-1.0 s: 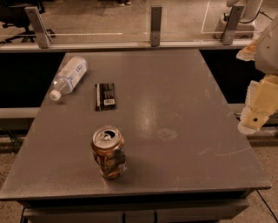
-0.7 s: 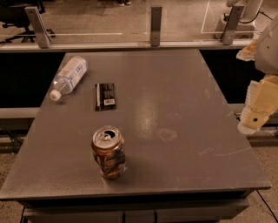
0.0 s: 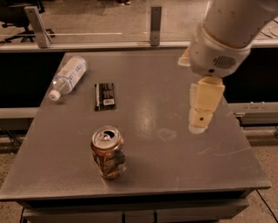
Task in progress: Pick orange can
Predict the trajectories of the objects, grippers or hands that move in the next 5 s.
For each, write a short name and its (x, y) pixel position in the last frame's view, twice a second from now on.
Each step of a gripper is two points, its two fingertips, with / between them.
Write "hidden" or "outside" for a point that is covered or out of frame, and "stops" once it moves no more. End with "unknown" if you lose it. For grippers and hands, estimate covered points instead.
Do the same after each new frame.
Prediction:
orange can: (109, 152) (109, 152) (109, 152) (109, 152) (109, 152) (108, 153) (105, 153) (103, 152) (103, 152) (109, 148) (114, 145)
robot gripper: (195, 132)/(180, 64) (173, 149)/(149, 80) (151, 167)/(118, 97) (133, 178)/(96, 112) (122, 173)/(95, 124) (113, 170)/(94, 133) (107, 167)/(94, 135) (106, 166)/(93, 135) (106, 166)/(93, 135) (111, 162)/(98, 131) (116, 157)/(102, 127)

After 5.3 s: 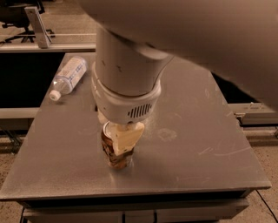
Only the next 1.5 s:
orange can: (118, 143) (138, 133) (150, 119) (159, 105)
robot gripper: (120, 155)/(105, 124) (140, 140)/(128, 111) (153, 125)/(142, 97) (163, 111)/(152, 83)

